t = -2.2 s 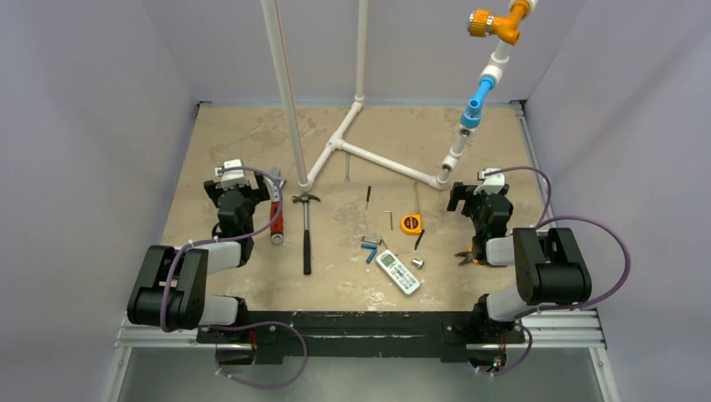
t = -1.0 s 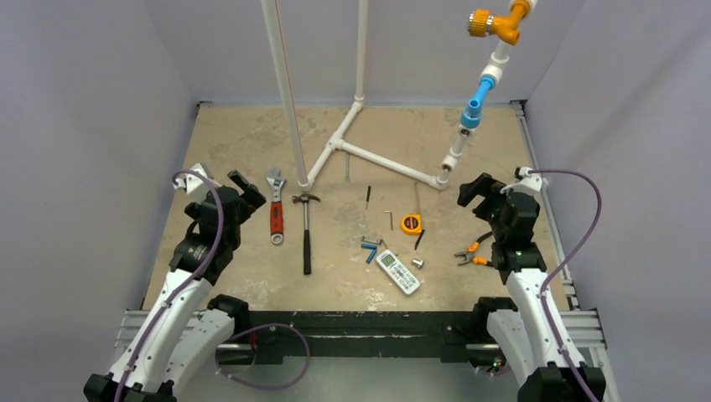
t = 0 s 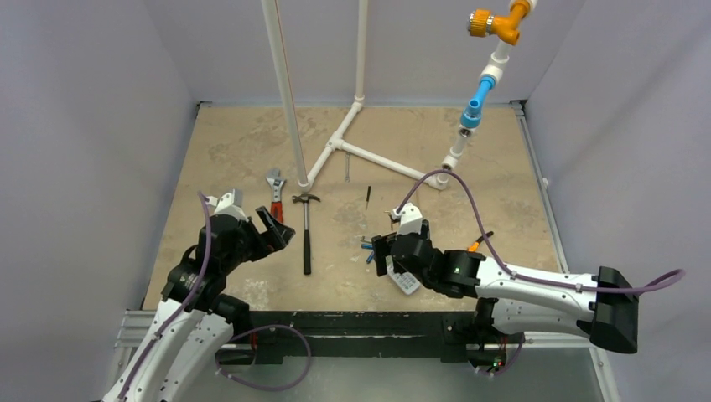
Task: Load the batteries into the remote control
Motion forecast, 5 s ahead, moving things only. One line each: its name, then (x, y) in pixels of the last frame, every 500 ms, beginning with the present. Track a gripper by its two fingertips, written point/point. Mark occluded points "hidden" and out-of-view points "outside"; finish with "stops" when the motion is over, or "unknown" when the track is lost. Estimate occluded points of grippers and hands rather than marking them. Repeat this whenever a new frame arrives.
white remote control: (398, 272) (398, 272) (398, 272) (396, 272) (394, 273) (389, 273) (372, 272) (345, 264) (347, 262) stops
robot's left gripper: (267, 240)/(292, 230) (282, 243)/(306, 237) (289, 243)/(311, 237) (294, 242)/(316, 237) (297, 242)/(319, 238) (299, 243)/(320, 238) (316, 242)/(335, 236) (332, 246)/(348, 241) (342, 246)/(349, 244) stops
robot's right gripper: (375, 255)/(405, 243) (384, 273)/(409, 263) (389, 283)/(412, 275) (387, 281)/(406, 275) (384, 285)/(403, 279) (385, 286)/(400, 281) (366, 286)/(381, 278) (341, 277)/(355, 269) (340, 274)/(355, 266) (345, 271)/(360, 263) (343, 271)/(369, 257)

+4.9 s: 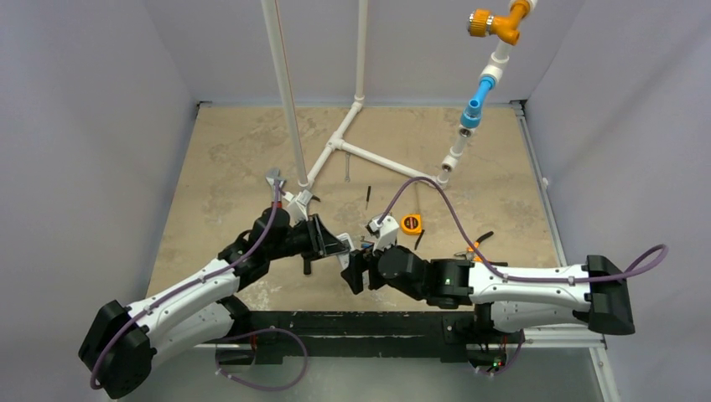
white remote control: (349, 258) (352, 256) (354, 255) (355, 255) (355, 258) (361, 236) (363, 227) (359, 242) (354, 249) (349, 250) (346, 252)
robot's left gripper: (344, 248)/(348, 247) (350, 247)/(353, 247) (353, 244)/(354, 244) (352, 243)/(354, 244) (353, 241)/(355, 242) (344, 239)/(353, 241) (322, 224)/(343, 218) (323, 245)/(343, 230) (330, 246)/(344, 233) stops
robot's right gripper: (342, 272)/(366, 259) (362, 268)/(383, 257) (359, 278)/(369, 267) (357, 277)/(360, 271) (357, 275)/(359, 271) (360, 264)/(363, 260) (366, 247)/(373, 243) (365, 253)/(371, 247) (356, 253)/(362, 247) (353, 256)/(358, 250) (350, 260)/(356, 253)

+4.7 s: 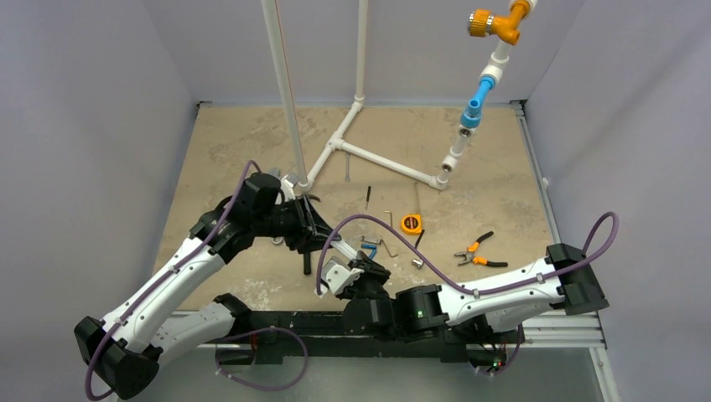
white remote control: (348, 251) (344, 252) (343, 251) (335, 244) (332, 244) (341, 248) (342, 247) (340, 244) (334, 246) stops
robot's left gripper: (333, 243)/(340, 237) (334, 243)/(339, 238) (334, 242)/(338, 238) (325, 236)/(329, 234) (322, 237)/(326, 237) (336, 242)/(339, 243) (338, 240)/(340, 240) (335, 237)/(338, 236) (330, 230)/(333, 228) stops
robot's right gripper: (352, 258)/(358, 252) (350, 260)/(355, 254) (340, 272)/(355, 252) (349, 255)/(367, 235) (344, 250)/(359, 239) (345, 271)/(363, 246) (342, 274)/(357, 251) (343, 269)/(354, 253) (335, 270)/(347, 255) stops

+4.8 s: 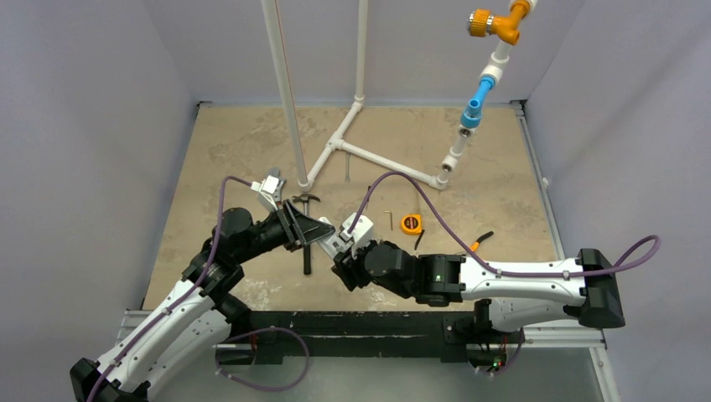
white remote control: (333, 242) (333, 242) (333, 242) (333, 241) (336, 243) (339, 245) (342, 248) (344, 250) (341, 255) (338, 262) (338, 262)
robot's left gripper: (329, 229)/(333, 227) (330, 229)/(333, 227) (331, 231)/(334, 229) (332, 231)/(334, 230) (335, 230)/(338, 229) (335, 231)/(339, 231) (339, 236)/(341, 236) (344, 237)/(346, 237) (342, 239)/(344, 239) (336, 249)/(338, 249) (337, 248)/(339, 248)
robot's right gripper: (334, 265)/(347, 252) (333, 265)/(347, 252) (333, 265)/(346, 251) (332, 264)/(346, 251) (338, 268)/(351, 249) (341, 270)/(352, 243) (358, 270)/(366, 245) (359, 270)/(365, 246) (358, 269)/(363, 244) (354, 277)/(354, 252) (351, 281)/(349, 259)

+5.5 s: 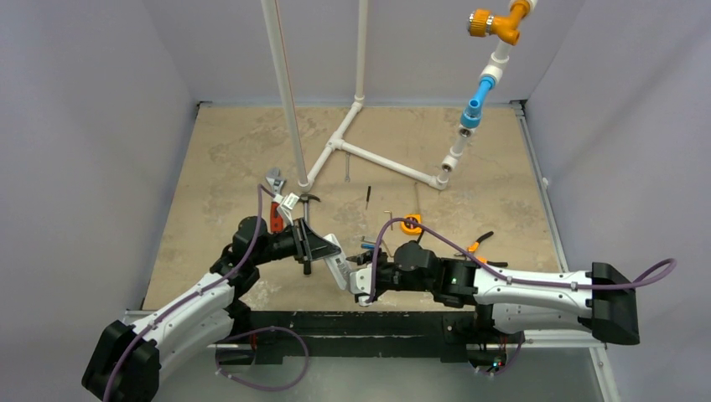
robot's right gripper: (348, 281)/(346, 260) (346, 279)/(345, 259) (346, 274)/(345, 254) (348, 280)/(346, 258) (348, 281)/(346, 258) (348, 276)/(347, 254) (350, 273)/(349, 251) (349, 268)/(350, 246) (350, 276)/(349, 252) (350, 277)/(348, 253) (351, 270)/(350, 247)

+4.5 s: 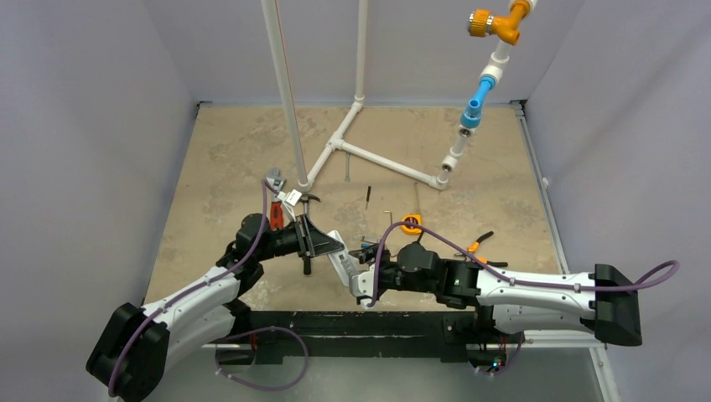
robot's right gripper: (350, 277)/(349, 253) (351, 271)/(350, 248) (352, 266)/(353, 243) (354, 273)/(353, 249) (354, 281)/(351, 257) (354, 279)/(352, 255) (352, 277)/(350, 253) (351, 277)/(349, 253) (351, 274)/(349, 250) (351, 271)/(349, 248) (350, 263)/(350, 239)

